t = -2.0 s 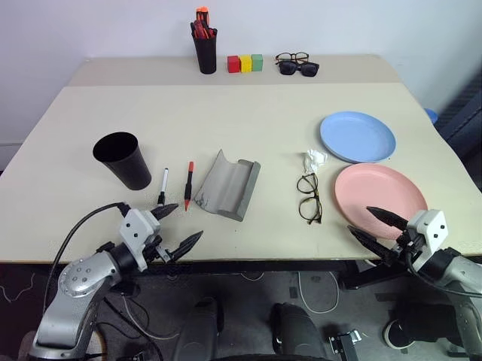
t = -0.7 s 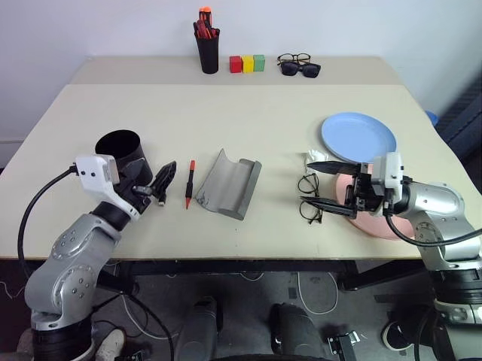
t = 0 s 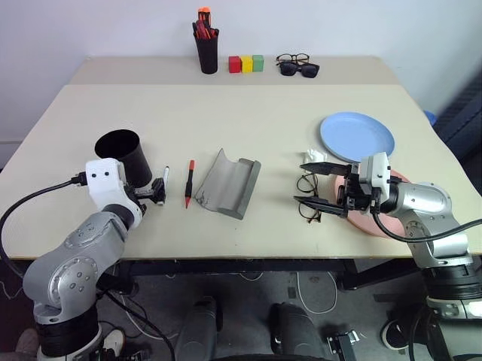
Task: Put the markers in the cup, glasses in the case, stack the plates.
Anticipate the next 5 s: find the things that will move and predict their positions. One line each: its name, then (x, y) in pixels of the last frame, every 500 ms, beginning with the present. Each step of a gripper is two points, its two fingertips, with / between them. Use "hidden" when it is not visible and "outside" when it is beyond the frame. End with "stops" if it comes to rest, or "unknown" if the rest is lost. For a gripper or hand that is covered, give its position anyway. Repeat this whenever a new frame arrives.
white marker with black cap: (164, 186) (161, 186) (158, 186) (176, 185) (158, 127) (116, 101) (102, 114) (101, 114) (125, 149) hidden hidden
left gripper: (130, 180)/(160, 179) (139, 186)/(161, 184) (149, 191)/(159, 191) (172, 194)/(178, 196) (152, 142)/(159, 144) (112, 115)/(120, 115) (98, 127)/(106, 127) (98, 128)/(106, 128) (79, 123)/(130, 129) (110, 141)/(146, 146) (145, 163)/(166, 166)
right gripper: (299, 166)/(293, 197) (302, 166)/(295, 197) (305, 167)/(297, 198) (307, 165)/(299, 195) (306, 160)/(297, 190) (306, 159)/(297, 188) (306, 156)/(296, 185) (297, 154)/(289, 187) (295, 152)/(287, 184) (300, 152)/(291, 184) (306, 153)/(296, 184)

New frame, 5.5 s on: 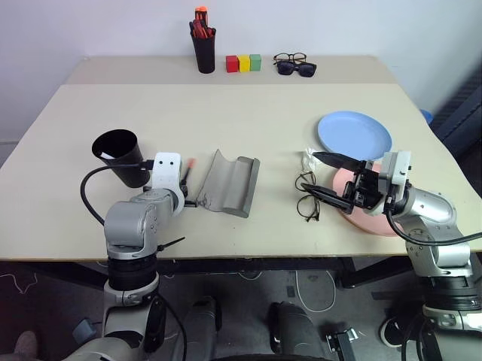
white marker with black cap: (123, 164) (124, 164) (123, 164) hidden hidden (123, 156) stops
red and black marker: (185, 180) (188, 141) (136, 101) (108, 108) (117, 127) (127, 145) (129, 152) stops
gray glasses case: (230, 185) (231, 184) (230, 184) (230, 184) (230, 184) (230, 184) (230, 184) (229, 184) (230, 184) (232, 183) (222, 174)
left gripper: (179, 185)/(185, 187) (181, 150)/(187, 152) (130, 113)/(138, 115) (99, 115)/(112, 117) (100, 117)/(122, 121) (100, 119)/(132, 125) (152, 136)/(181, 145) (230, 163)/(247, 174) (260, 175)/(269, 183) (242, 186)/(249, 190) (230, 179)/(235, 183)
right gripper: (312, 153)/(300, 183) (311, 147)/(298, 177) (308, 144)/(295, 174) (306, 144)/(294, 174) (305, 143)/(293, 173) (303, 142)/(291, 172) (316, 157)/(303, 184) (337, 179)/(322, 203) (343, 178)/(325, 201) (349, 174)/(329, 198) (350, 171)/(330, 196)

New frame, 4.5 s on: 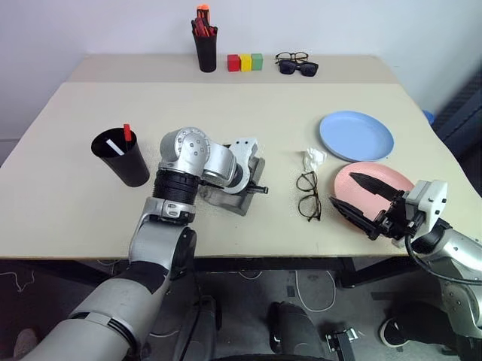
gray glasses case: (232, 183) (222, 174) (249, 169) (250, 173) (251, 176) (251, 177) (251, 177) (250, 177) (246, 177) stops
pink plate: (380, 199) (380, 199) (382, 199) (382, 199) (382, 199) (380, 198) (380, 198) (380, 197) (376, 188) stops
left gripper: (242, 186)/(249, 190) (230, 179)/(235, 183) (242, 187)/(247, 191) (238, 190)/(241, 195) (243, 192)/(246, 198) (239, 182)/(243, 195) (232, 164)/(238, 190) (220, 147)/(230, 184) (193, 186)/(200, 224) (190, 192)/(197, 230) (191, 191)/(200, 229)
right gripper: (349, 174)/(329, 198) (350, 171)/(330, 196) (346, 166)/(326, 190) (348, 173)/(328, 196) (354, 194)/(337, 218) (357, 200)/(342, 224) (338, 197)/(324, 217) (322, 193)/(310, 209) (316, 186)/(305, 200) (311, 187)/(300, 200) (307, 187)/(299, 198)

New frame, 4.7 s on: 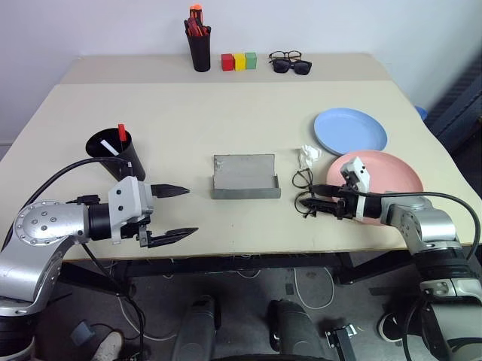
thin-framed clear eyeglasses: (304, 193) (300, 189) (296, 186) (284, 162) (242, 153) (235, 169) (240, 175) (241, 178) (242, 180) stops
pink plate: (375, 187) (375, 190) (376, 192) (376, 192) (374, 191) (374, 191) (374, 191) (375, 192) (377, 194) (381, 196) (383, 196)
left gripper: (191, 191)/(199, 228) (191, 192)/(200, 229) (192, 192)/(202, 230) (194, 192)/(204, 230) (189, 195)/(201, 232) (176, 203)/(189, 241) (166, 212)/(178, 253) (180, 181)/(189, 209) (199, 146)/(206, 158) (214, 130)/(219, 134) (226, 139)/(230, 143)
right gripper: (310, 187)/(299, 201) (306, 186)/(299, 195) (302, 185)/(298, 190) (289, 164)/(286, 168) (247, 156)/(246, 161) (240, 172)/(238, 176) (246, 177)/(243, 180) (287, 192)/(281, 203) (336, 212)/(326, 231) (367, 218)/(352, 240) (375, 213)/(358, 234)

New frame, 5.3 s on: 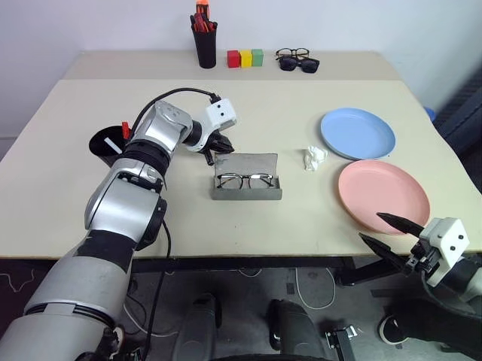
gray glasses case: (246, 177) (254, 189) (256, 190) (256, 190) (257, 193) (259, 200) (259, 200) (259, 200) (260, 200) (257, 200) (256, 199)
thin-framed clear eyeglasses: (245, 181) (252, 192) (254, 193) (254, 193) (254, 193) hidden hidden hidden hidden hidden hidden
pink plate: (383, 196) (383, 196) (383, 196) (383, 196) (382, 196) (381, 195) (381, 194) (381, 191) (381, 174) (372, 126) (343, 126)
blue plate: (357, 134) (356, 134) (356, 134) (356, 134) (356, 134) (355, 134) (355, 134) (354, 131) (353, 125) (348, 124) (346, 122)
left gripper: (230, 146)/(234, 150) (238, 162)/(242, 167) (246, 167)/(250, 172) (248, 168)/(251, 173) (246, 165)/(250, 169) (256, 186)/(260, 192) (264, 189)/(266, 208) (260, 177)/(264, 212) (256, 172)/(264, 206) (256, 159)/(270, 191) (241, 154)/(262, 182)
right gripper: (376, 214)/(359, 233) (373, 215)/(356, 236) (370, 213)/(355, 234) (368, 209)/(352, 231) (367, 208)/(350, 229) (368, 207)/(351, 227) (366, 208)/(349, 224) (352, 201)/(339, 213) (352, 186)/(348, 191) (346, 140)/(340, 145) (319, 131)/(313, 135)

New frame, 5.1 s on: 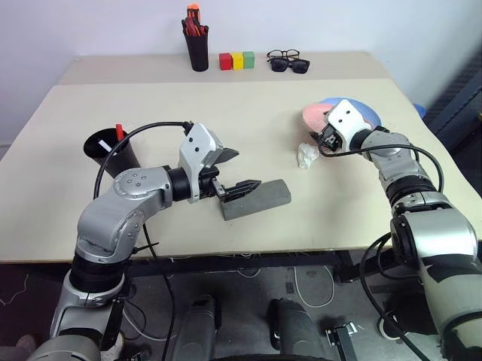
pink plate: (339, 126) (343, 126) (342, 126) (346, 120) stops
crumpled white tissue: (308, 155) (308, 155) (308, 155) (308, 155) (307, 155) (308, 151) (309, 146) (327, 134) (344, 130) stops
left gripper: (240, 153)/(261, 181) (242, 154)/(264, 181) (243, 155)/(265, 182) (234, 153)/(257, 179) (235, 153)/(258, 179) (235, 154)/(258, 180) (236, 157)/(258, 183) (236, 159)/(258, 187) (228, 153)/(253, 180) (189, 171)/(215, 197) (154, 190)/(182, 214)
right gripper: (316, 130)/(310, 133) (333, 112)/(318, 129) (316, 132)/(305, 148) (326, 125)/(309, 138) (316, 150)/(303, 160) (316, 149)/(306, 157) (313, 148)/(308, 152) (333, 126)/(329, 136) (351, 111)/(351, 128) (381, 153)/(375, 169) (410, 193)/(396, 207)

